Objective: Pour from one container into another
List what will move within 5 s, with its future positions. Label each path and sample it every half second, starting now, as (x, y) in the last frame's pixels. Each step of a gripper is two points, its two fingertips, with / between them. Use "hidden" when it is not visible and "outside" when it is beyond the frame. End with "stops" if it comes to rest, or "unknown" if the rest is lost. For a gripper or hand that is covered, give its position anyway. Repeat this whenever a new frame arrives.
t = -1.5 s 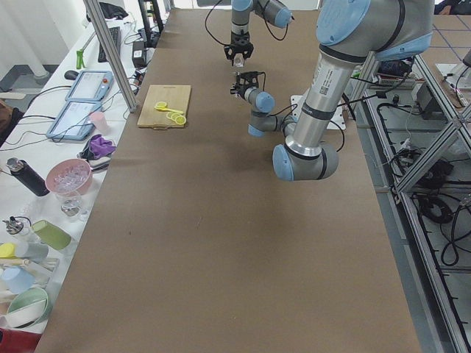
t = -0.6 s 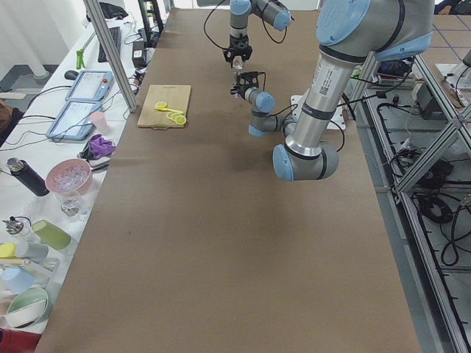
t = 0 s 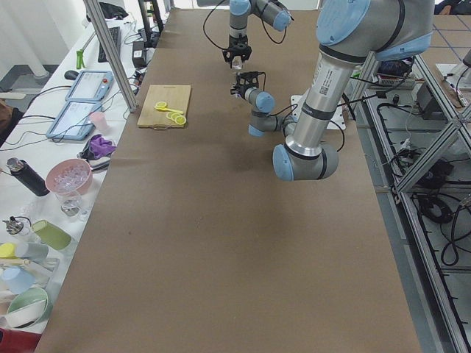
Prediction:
small clear glass: (237, 63) (236, 62) (236, 62) (233, 58) (227, 51) (222, 42) (220, 28) (218, 21) stops
steel jigger: (237, 85) (237, 85) (237, 85) (236, 85) (235, 86) (231, 86) (223, 84) (218, 90) (216, 103) (214, 115) (212, 121)
robot's left gripper: (234, 86)/(238, 85) (234, 86)/(238, 85) (234, 86)/(238, 85) (234, 86)/(238, 86) (234, 86)/(238, 86) (229, 89)/(232, 88) (220, 87)/(224, 86) (209, 87)/(213, 87) (206, 104)/(210, 104) (208, 116)/(211, 115) (210, 123)/(213, 122)
robot's right gripper: (241, 70)/(232, 71) (241, 70)/(232, 70) (240, 69)/(231, 70) (239, 68)/(230, 68) (234, 62)/(225, 63) (228, 52)/(219, 52) (224, 38)/(215, 37) (225, 27)/(216, 27) (224, 24)/(216, 24) (221, 24)/(214, 23) (218, 26)/(211, 24)

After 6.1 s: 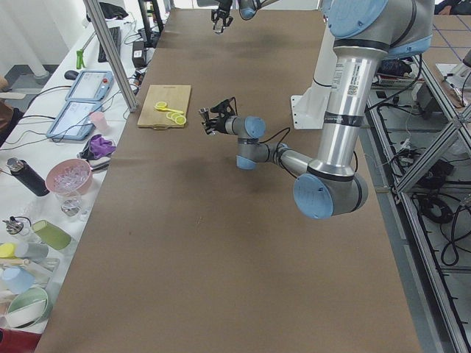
small clear glass: (219, 26) (221, 33) (223, 40) (225, 47) (227, 53) (228, 55) stops
steel jigger: (207, 121) (205, 128) (204, 135) (203, 141) (204, 147) (205, 153) (206, 156) (208, 159) (209, 161) (210, 163) (212, 164)
robot's left gripper: (204, 124)/(207, 121) (198, 132)/(201, 130) (197, 139)/(199, 136) (199, 145)/(200, 142) (200, 151)/(201, 148) (202, 157)/(202, 153) (201, 161)/(201, 157) (203, 164)/(203, 160) (204, 166)/(203, 162) stops
robot's right gripper: (222, 35)/(215, 32) (225, 41)/(218, 39) (226, 48)/(220, 45) (228, 55)/(222, 52) (229, 60)/(223, 57) (229, 61)/(223, 59) (230, 62)/(224, 60) stops

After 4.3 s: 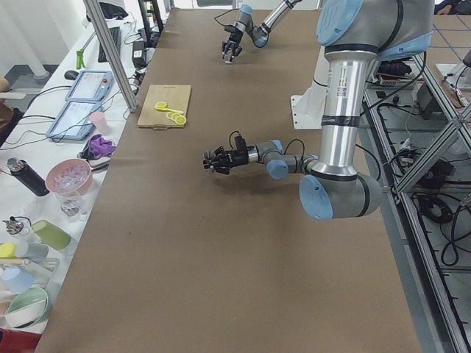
steel jigger: (210, 163) (211, 164) (213, 165) (214, 167) (215, 169) (217, 172) (218, 174) stops
robot's left gripper: (204, 167)/(203, 163) (206, 167)/(205, 163) (207, 168)/(206, 165) (208, 172)/(207, 168) (209, 176)/(208, 173) (211, 177)/(210, 174) (212, 177)/(212, 173) (214, 178)/(212, 171) (216, 181)/(214, 168) (219, 180)/(217, 164) (225, 176)/(223, 160)
robot's right gripper: (230, 63)/(224, 61) (232, 63)/(223, 59) (233, 63)/(222, 58) (233, 61)/(221, 57) (227, 50)/(216, 46) (220, 38)/(211, 33) (218, 35)/(213, 29) (222, 30)/(220, 23) (225, 28)/(225, 22) (226, 27)/(226, 20) (227, 15)/(230, 9)

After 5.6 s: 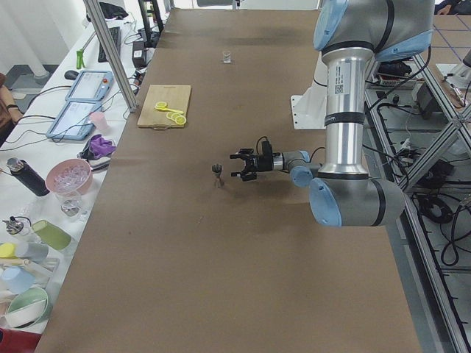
robot's left gripper: (231, 174)/(230, 157) (236, 164)/(235, 147) (236, 153)/(236, 138) (228, 135)/(231, 122) (214, 123)/(220, 110) (198, 125)/(206, 114) (179, 127)/(189, 116) (172, 137)/(183, 126) (171, 160)/(179, 143) (188, 202)/(189, 181) (213, 242)/(208, 218)

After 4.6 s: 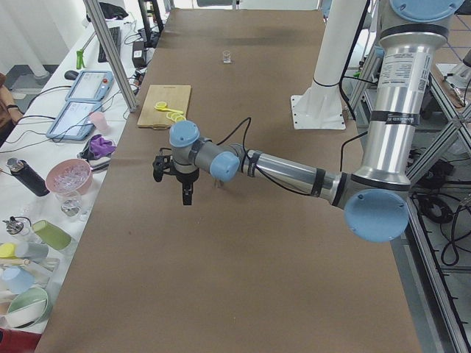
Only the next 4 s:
robot's left gripper: (193, 210)/(193, 189) (216, 250)/(212, 225) (225, 271)/(220, 243) (223, 261)/(217, 234) (223, 256)/(217, 229) (223, 257)/(217, 231) (223, 264)/(217, 237) stops

